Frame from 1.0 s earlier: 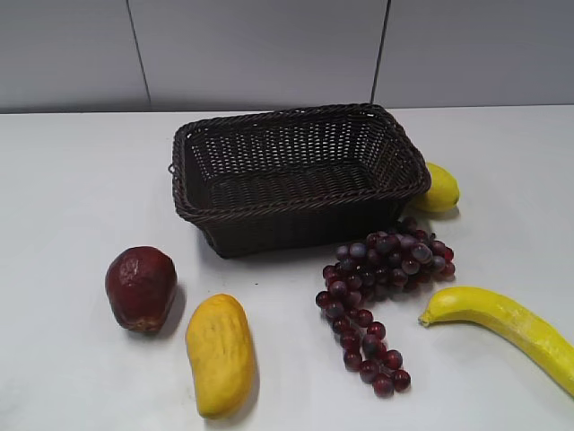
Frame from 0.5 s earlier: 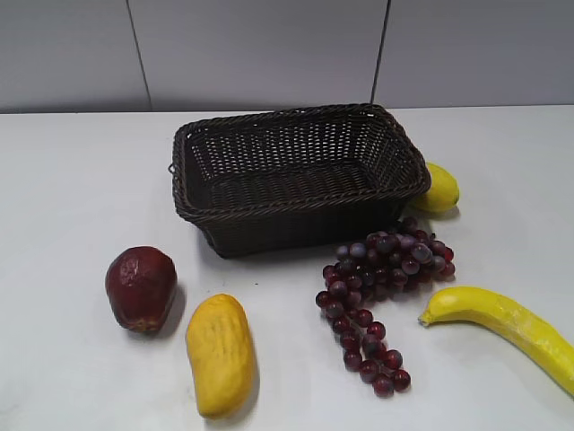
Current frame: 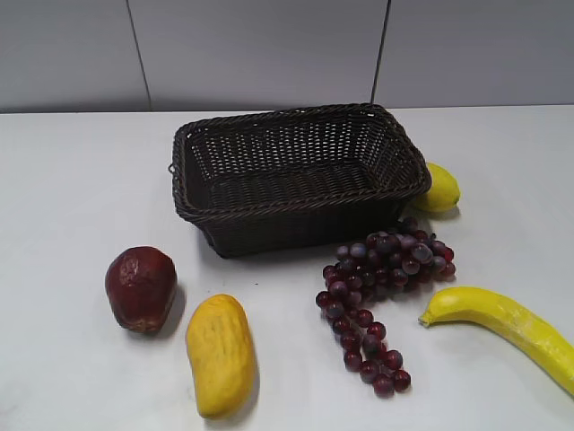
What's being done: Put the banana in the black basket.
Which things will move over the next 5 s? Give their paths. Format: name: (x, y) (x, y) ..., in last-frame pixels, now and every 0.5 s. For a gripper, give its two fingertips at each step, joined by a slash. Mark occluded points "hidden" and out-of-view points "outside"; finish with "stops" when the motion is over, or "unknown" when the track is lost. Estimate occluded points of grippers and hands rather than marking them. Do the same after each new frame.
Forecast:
yellow banana: (511, 327) (511, 327) (511, 327) (511, 327) (511, 327) (511, 327) (511, 327) (510, 325) (523, 305) (535, 165) (462, 65)
robot's right gripper: outside outside outside outside (516, 322)/(555, 286) (503, 347)/(536, 310) (497, 347)/(526, 313) (503, 337)/(519, 319) (517, 327)/(532, 308) (542, 174)/(556, 148) (457, 58)/(464, 30)

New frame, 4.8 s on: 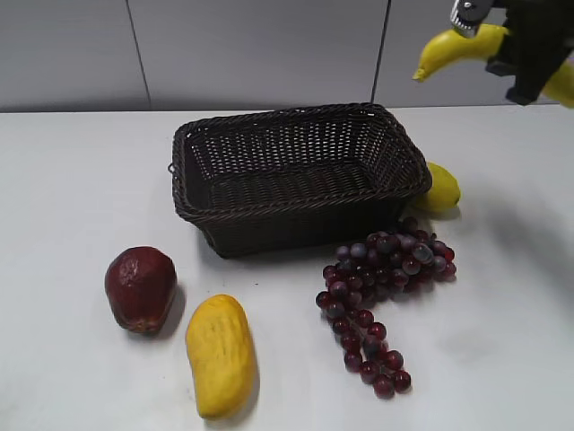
yellow banana: (509, 57) (361, 82) (314, 132) (304, 161) (303, 173) (303, 178) stops
robot's right gripper: (494, 63)/(505, 35) (342, 69)/(341, 41) (296, 150)/(294, 127) (295, 169)/(297, 138) (293, 157)/(297, 110) (395, 65)/(426, 29) (492, 115)/(537, 98) (508, 123)/(558, 113) (566, 85)/outside outside outside

